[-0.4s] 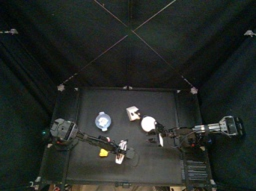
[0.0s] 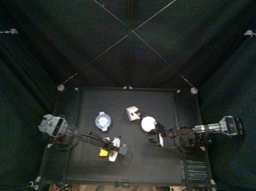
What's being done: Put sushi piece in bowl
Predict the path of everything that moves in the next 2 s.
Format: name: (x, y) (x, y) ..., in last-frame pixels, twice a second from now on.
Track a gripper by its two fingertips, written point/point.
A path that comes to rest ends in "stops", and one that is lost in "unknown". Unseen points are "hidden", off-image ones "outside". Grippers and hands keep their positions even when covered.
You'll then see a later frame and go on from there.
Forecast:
white sushi piece: (116, 142) (108, 130) (103, 122) stops
robot's left gripper: (124, 150)/(122, 156) (113, 131)/(112, 137) (104, 122)/(105, 127) (103, 119)/(105, 126) (103, 119)/(106, 126)

